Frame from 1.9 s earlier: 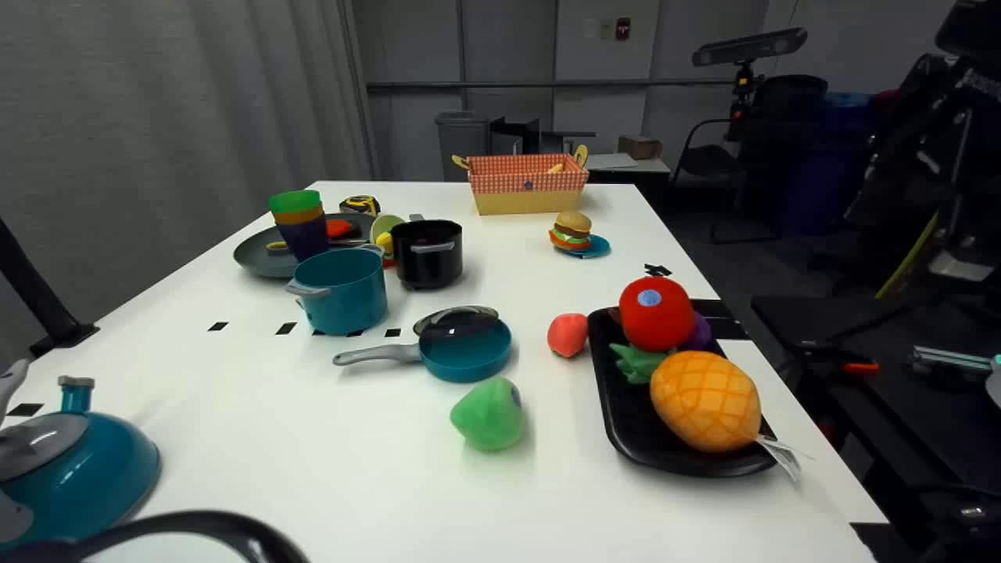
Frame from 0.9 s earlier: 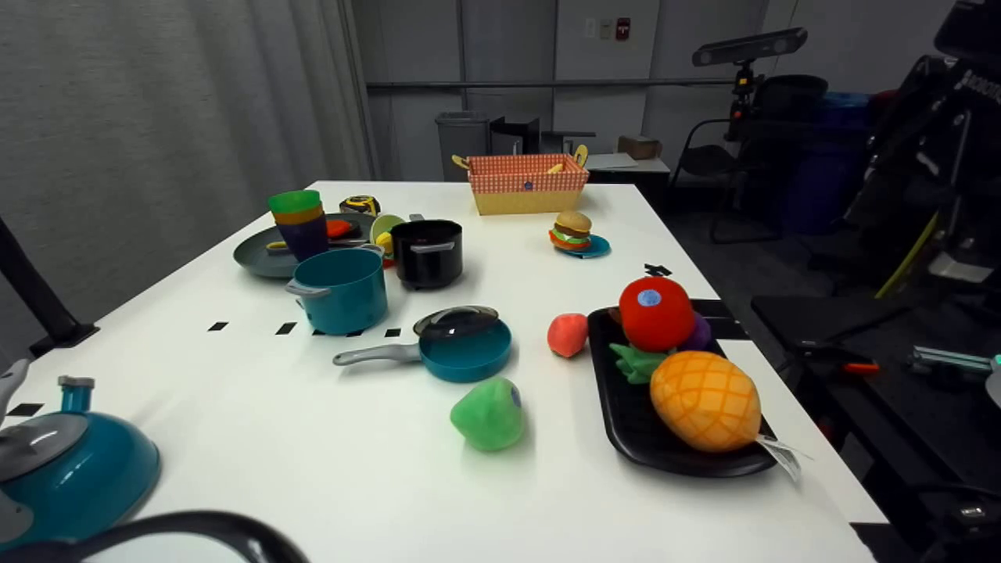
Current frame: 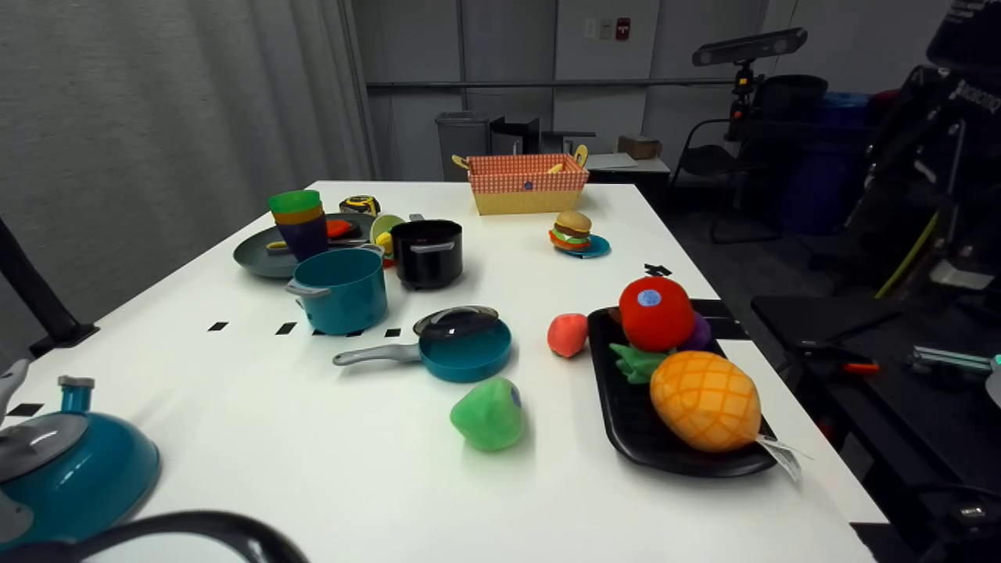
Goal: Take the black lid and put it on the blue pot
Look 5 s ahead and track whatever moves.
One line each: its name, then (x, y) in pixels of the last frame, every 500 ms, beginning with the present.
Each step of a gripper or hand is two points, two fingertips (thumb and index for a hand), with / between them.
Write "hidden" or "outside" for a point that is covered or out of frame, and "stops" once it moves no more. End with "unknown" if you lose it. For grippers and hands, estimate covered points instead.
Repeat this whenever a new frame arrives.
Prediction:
robot gripper: (942, 260)/(857, 197) (912, 307)/(838, 235) (906, 316)/(834, 242) (900, 318)/(830, 245) (768, 314)/(746, 256) (665, 323)/(668, 268) (647, 329)/(655, 274) (665, 337)/(664, 283) (566, 360)/(604, 304) (534, 373)/(582, 316) (513, 365)/(568, 314)

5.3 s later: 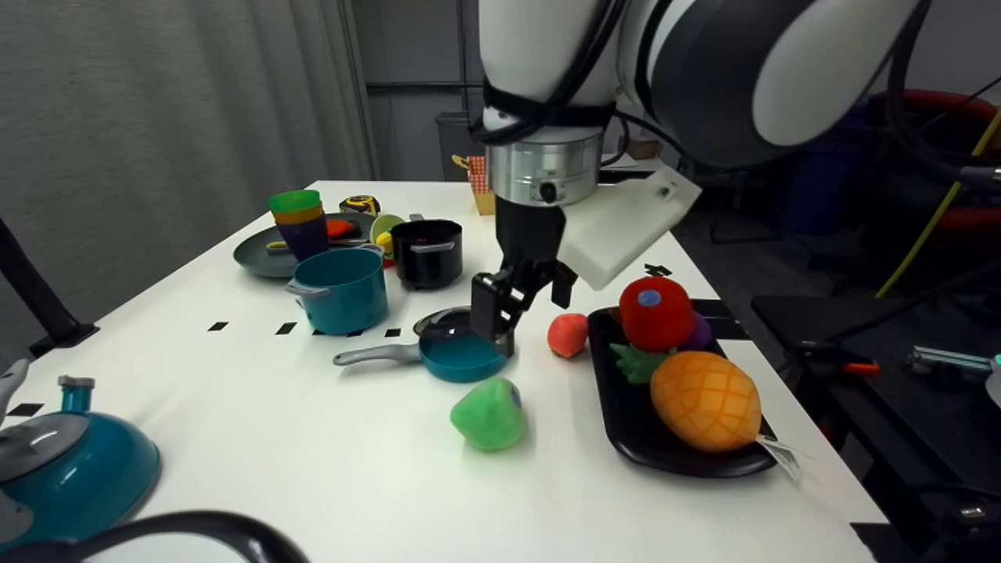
robot gripper: (502, 352)/(561, 306) (473, 340)/(531, 301) (445, 327)/(500, 295) (418, 316)/(470, 290) (432, 322)/(466, 292) (449, 301)/(468, 278) (457, 287)/(471, 268) (459, 286)/(471, 267) (465, 283)/(471, 264) (472, 292)/(467, 269) (475, 292)/(471, 268)
human hand: outside outside outside (981, 21)/(958, 35) (985, 23)/(965, 39) (983, 27)/(963, 42) (980, 30)/(960, 45) (974, 35)/(952, 52) (977, 36)/(955, 54) (976, 38)/(953, 56) (984, 37)/(962, 55)

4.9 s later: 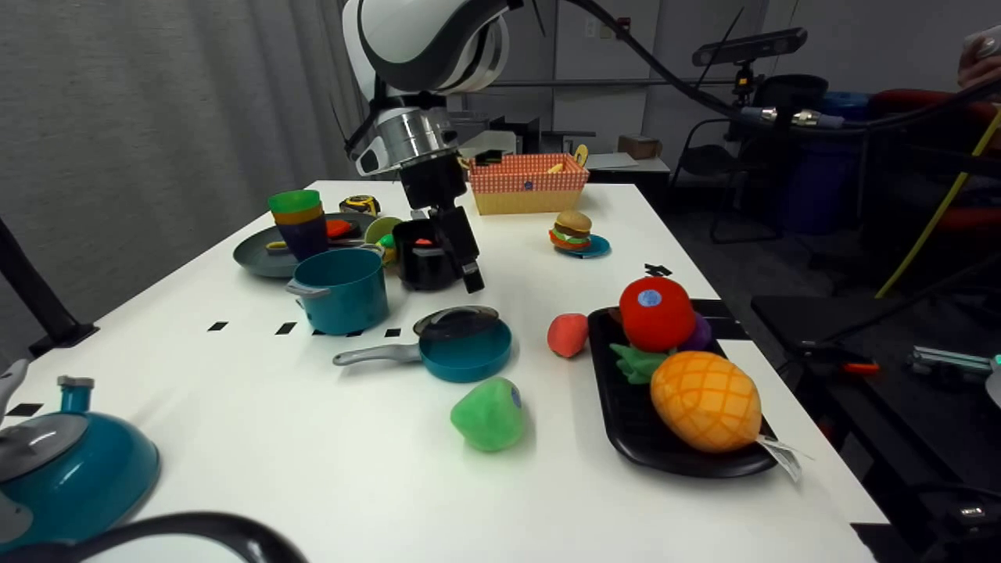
black glass lid: (455, 322) (455, 322) (455, 322) (455, 322) (455, 322) (455, 322) (452, 313) (447, 300) (442, 287) (427, 279) (409, 274)
green and yellow toy can: (386, 241) (381, 251) (376, 260) stops
robot gripper: (475, 291)/(471, 267) (474, 295)/(470, 272) (473, 300)/(470, 277) (474, 306)/(470, 284) (476, 314)/(472, 294) (473, 315)/(469, 305) (467, 305)/(464, 299) (461, 291)/(458, 286) (455, 277)/(452, 273) (438, 271)/(436, 266) (419, 267)/(417, 262)
human hand: (984, 36)/(962, 55) (982, 42)/(960, 59) (980, 48)/(958, 64) (979, 52)/(957, 68) (979, 55)/(957, 71) (976, 58)/(954, 75) (977, 47)/(955, 64) (981, 29)/(960, 45) (986, 11)/(964, 25) (965, 6)/(941, 20) (937, 5)/(912, 16)

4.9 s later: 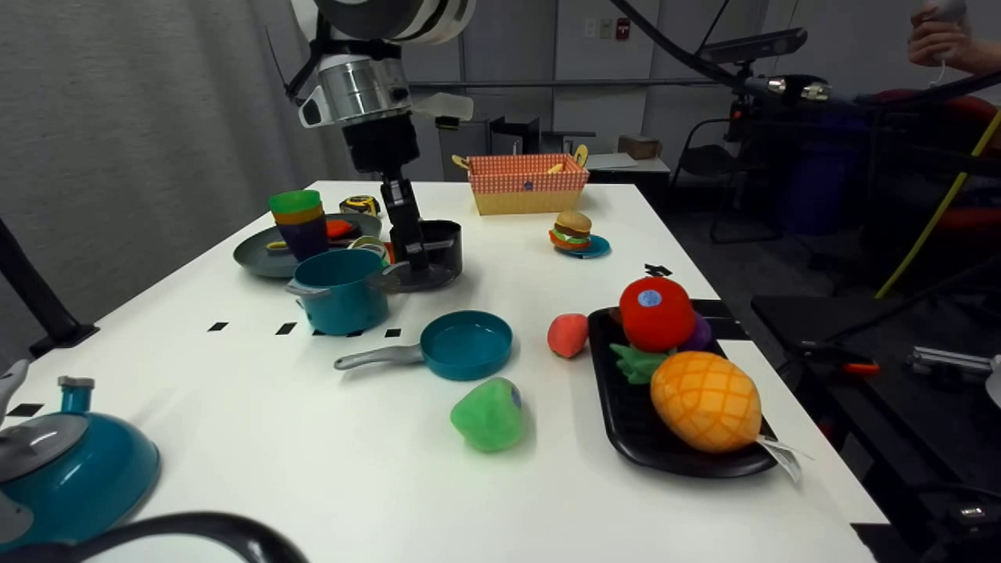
black glass lid: (411, 275) (389, 256) (366, 237) (352, 235) (347, 249) (346, 259) stops
robot gripper: (421, 267)/(419, 263) (401, 250)/(401, 244) (379, 232)/(383, 227) (365, 233)/(370, 228) (361, 246)/(368, 241) (359, 254)/(367, 249) (352, 257)/(364, 249) (336, 265)/(363, 243) (314, 249)/(352, 223) (286, 243)/(328, 216) (269, 249)/(313, 220)
human hand: (938, 6)/(913, 19) (927, 2)/(902, 11) (916, 10)/(890, 20) (906, 28)/(879, 39) (899, 48)/(872, 59) (894, 60)/(867, 71) (891, 64)/(863, 75) outside outside outside outside

